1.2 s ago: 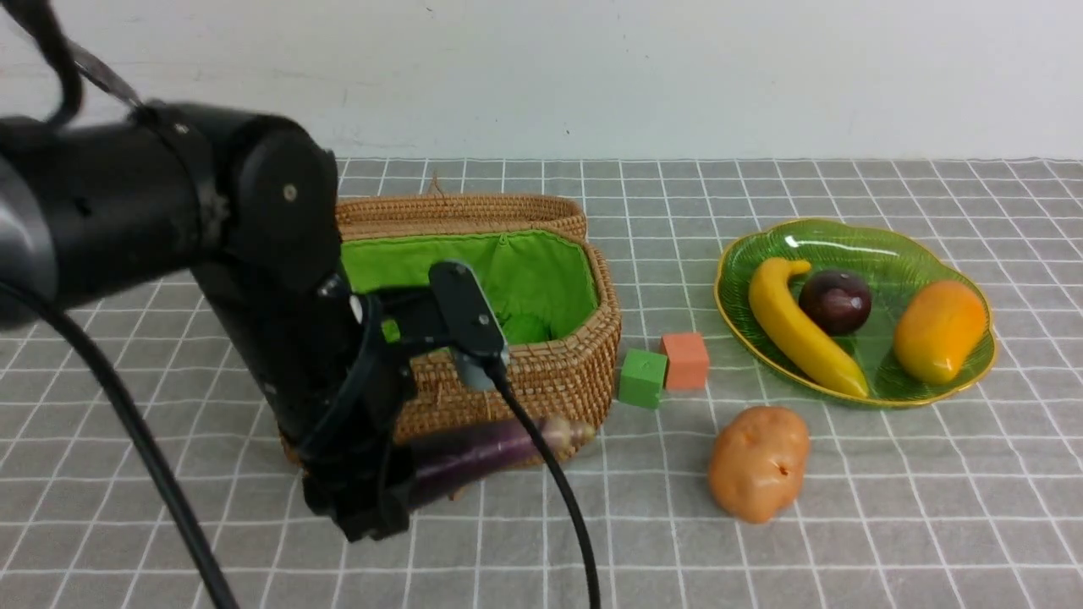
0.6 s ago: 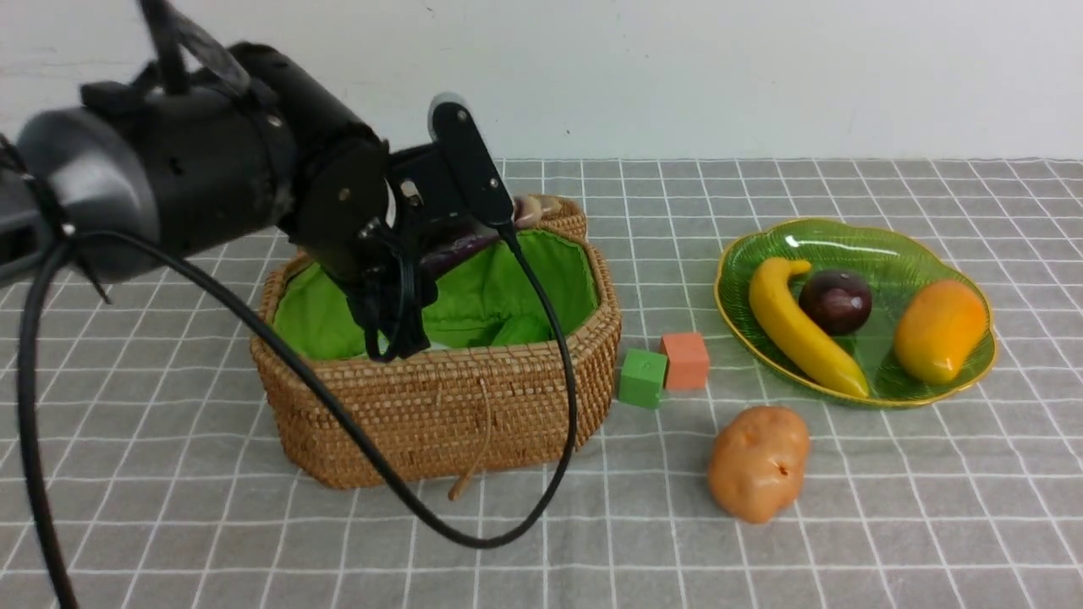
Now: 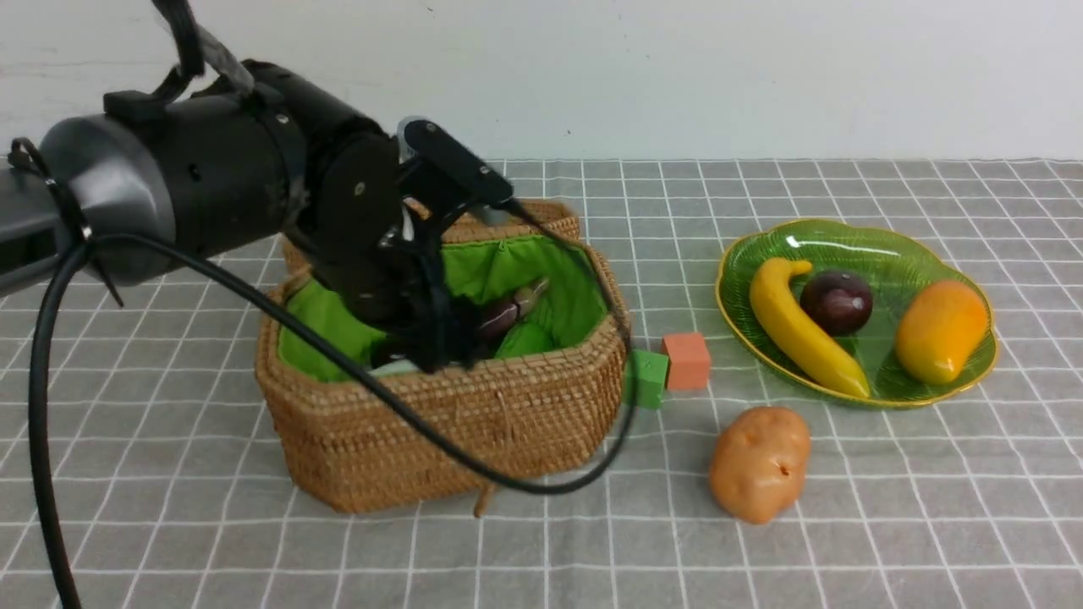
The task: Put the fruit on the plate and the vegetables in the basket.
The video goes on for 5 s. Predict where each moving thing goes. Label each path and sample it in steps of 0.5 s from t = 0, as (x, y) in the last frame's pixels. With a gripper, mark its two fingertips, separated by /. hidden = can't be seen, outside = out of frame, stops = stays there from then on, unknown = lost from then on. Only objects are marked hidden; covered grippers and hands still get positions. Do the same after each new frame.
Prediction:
purple eggplant: (460, 330) (464, 364) stops
orange-brown potato: (758, 462) (758, 462) (753, 457) (746, 453) (751, 460) (740, 425) (667, 225) (479, 348) (486, 362) (459, 349) (467, 342)
wicker basket with green lining: (445, 364) (460, 392) stops
robot's left gripper: (398, 308)/(456, 361) (507, 290)/(584, 324) (751, 408)/(832, 452) (731, 425)/(801, 463) (737, 438)/(788, 477) (761, 439)/(814, 480) (644, 174)/(715, 212) (458, 311)/(516, 336) (452, 311)/(521, 340) (434, 283)/(497, 307) (307, 204)/(307, 204)

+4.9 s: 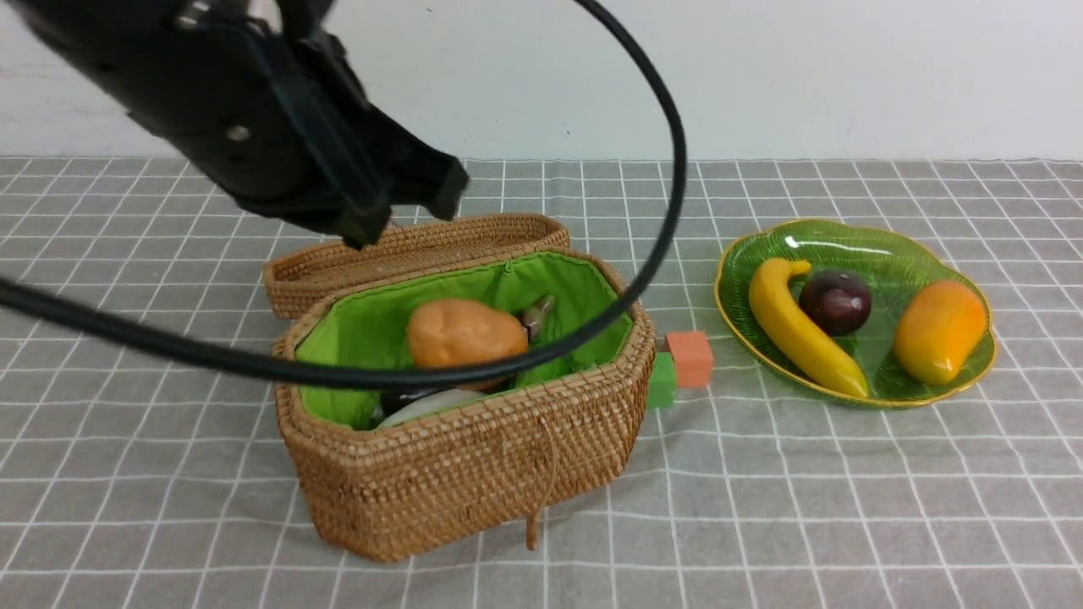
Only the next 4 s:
robot's left gripper: (371, 221)/(371, 221) (52, 387)/(52, 387) (37, 512)/(37, 512) (39, 513)/(39, 513) outside outside outside stops

